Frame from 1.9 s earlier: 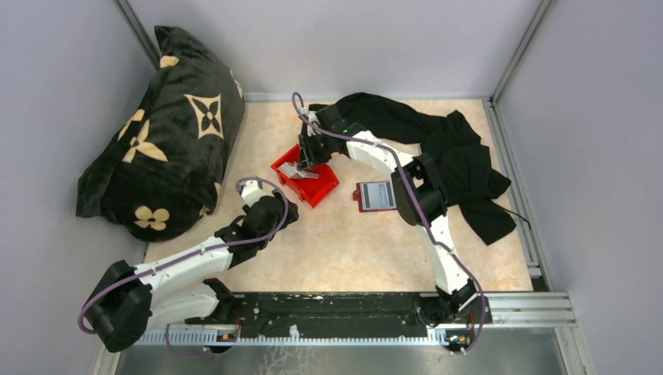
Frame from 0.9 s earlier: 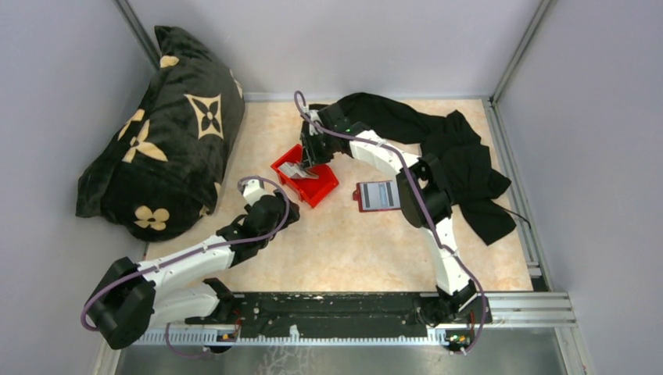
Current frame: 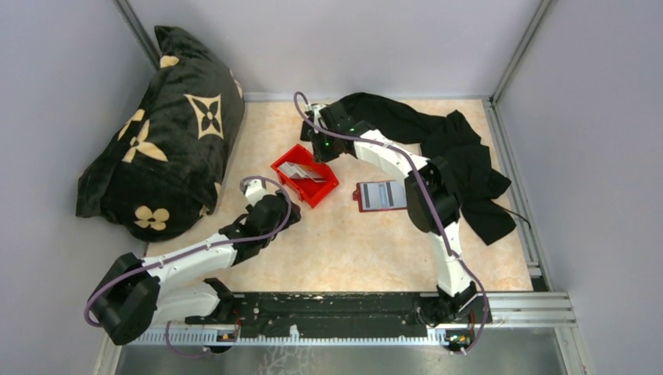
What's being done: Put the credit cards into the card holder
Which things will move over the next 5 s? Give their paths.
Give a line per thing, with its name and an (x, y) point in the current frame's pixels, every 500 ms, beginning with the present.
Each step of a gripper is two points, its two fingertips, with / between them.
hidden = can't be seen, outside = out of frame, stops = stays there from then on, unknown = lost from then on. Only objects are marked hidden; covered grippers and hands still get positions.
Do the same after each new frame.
silver credit card: (309, 174) hidden hidden hidden hidden hidden hidden (338, 177) (344, 208) (344, 218) (343, 216)
robot's left gripper: (279, 215)/(297, 207) (280, 215)/(297, 207) (280, 216)/(298, 207) (281, 214)/(299, 206) (281, 213)/(299, 205) (281, 212)/(298, 203) (285, 194)/(304, 190) (303, 191)/(319, 196) (324, 198)/(335, 210) (334, 203)/(340, 216) (340, 211)/(341, 214)
robot's right gripper: (314, 162)/(316, 161) (313, 180)/(321, 174) (311, 181)/(319, 175) (311, 183)/(319, 177) (313, 179)/(315, 177) (318, 171)/(318, 171) (325, 157)/(325, 156) (344, 183)/(345, 183) (353, 217)/(353, 217) (351, 222)/(351, 222) (349, 216)/(350, 215)

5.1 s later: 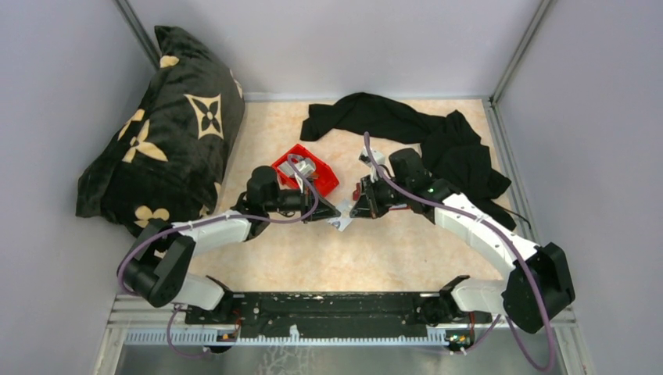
silver credit card: (343, 215) (341, 200) (350, 191) (359, 183) (355, 188) (354, 190) (354, 187) (354, 185) (354, 189) stops
robot's left gripper: (340, 212)/(340, 212) (339, 199)/(339, 199) (359, 185)/(359, 185) (361, 183)/(361, 183) (354, 188)/(354, 188) (353, 189)/(353, 189) (354, 184)/(354, 184) (355, 184)/(355, 184) (354, 189)/(354, 189) stops
robot's right gripper: (350, 214)/(351, 214) (358, 202)/(369, 199) (393, 188)/(393, 188) (397, 189)/(398, 190) (394, 195)/(395, 195) stops

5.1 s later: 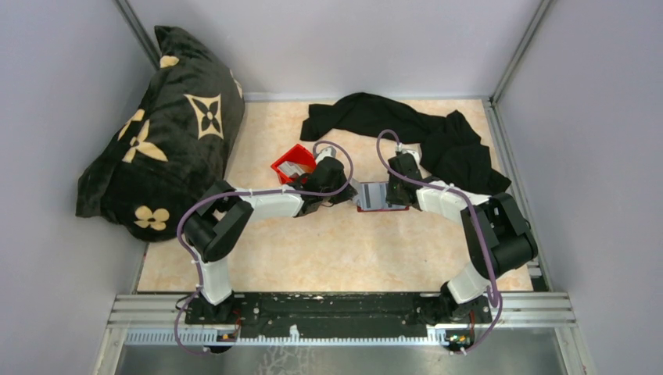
silver credit card: (353, 192) (354, 191) (356, 191) (358, 191) (352, 192) (352, 192) (353, 193) (357, 192) (361, 191) (362, 191) (369, 188)

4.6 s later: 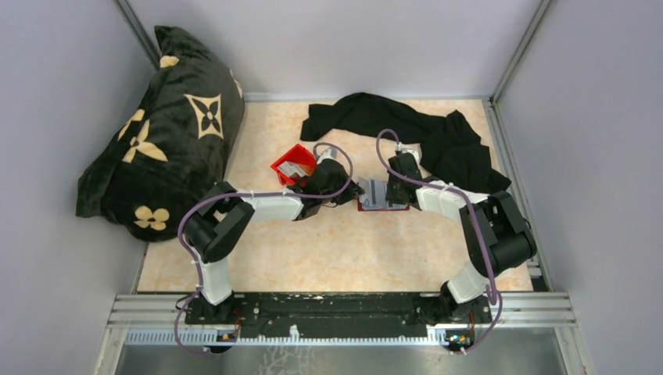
robot's left gripper: (363, 191)/(363, 191) (371, 186)/(371, 186) (377, 186)/(377, 186) (362, 189)/(362, 189) (358, 192)/(358, 192) (360, 193)/(360, 193) (360, 194)/(360, 194) (363, 194)/(363, 194) (366, 193)/(366, 193) (369, 191)/(369, 191) (363, 190)/(363, 190)
robot's right gripper: (391, 197)/(392, 197) (393, 197)/(394, 197) (406, 196)/(406, 196) (404, 196)/(405, 196) (405, 197)/(405, 197) (411, 196)/(412, 196) stops

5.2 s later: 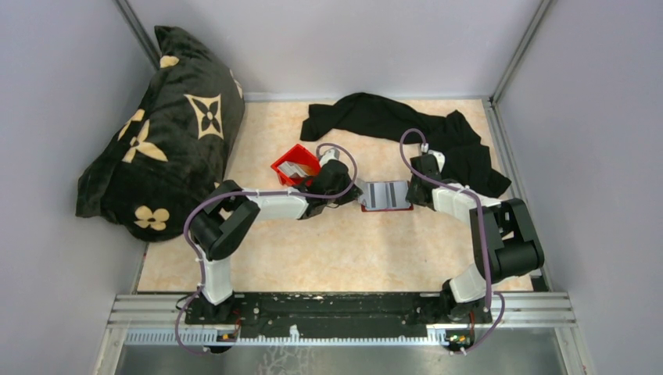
silver credit card: (360, 192) (359, 191) (362, 192) (360, 195) (358, 196) (356, 195) (355, 195) (360, 195) (367, 196) (370, 196) (375, 195)
robot's left gripper: (360, 191)/(360, 191) (360, 190)/(360, 190) (361, 192)/(361, 192) (360, 195)/(360, 195) (358, 195)/(358, 195) (357, 195)/(357, 195) (357, 194)/(357, 194) (361, 195)/(361, 195) (368, 195)/(368, 195) (370, 196)/(370, 196) (376, 193)/(376, 193)

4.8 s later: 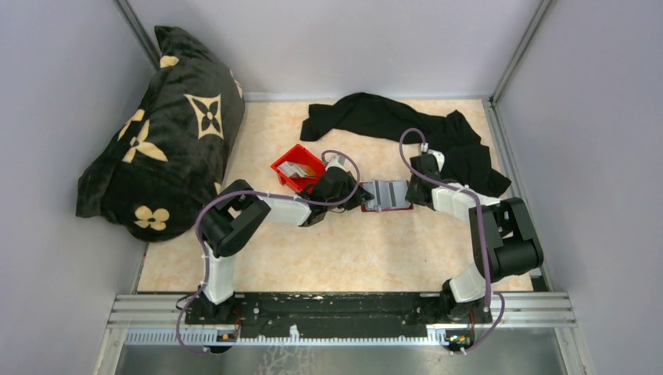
silver credit card: (371, 196) (384, 190) (380, 192) (376, 194) (372, 195) (368, 194) stops
red card holder with clear sleeves: (386, 196) (386, 195) (386, 195) (385, 195) (383, 194) (378, 193) (375, 193) stops
robot's left gripper: (373, 196)/(373, 196) (384, 187)/(384, 187) (378, 191)/(378, 191) (375, 192)/(375, 192) (374, 194)/(374, 194) (370, 193)/(370, 193) stops
robot's right gripper: (414, 197)/(414, 198) (413, 197)/(414, 197) (413, 197)/(414, 197) (413, 197)/(414, 197) (410, 195)/(410, 195) (403, 192)/(404, 192) (400, 192)/(400, 192) stops

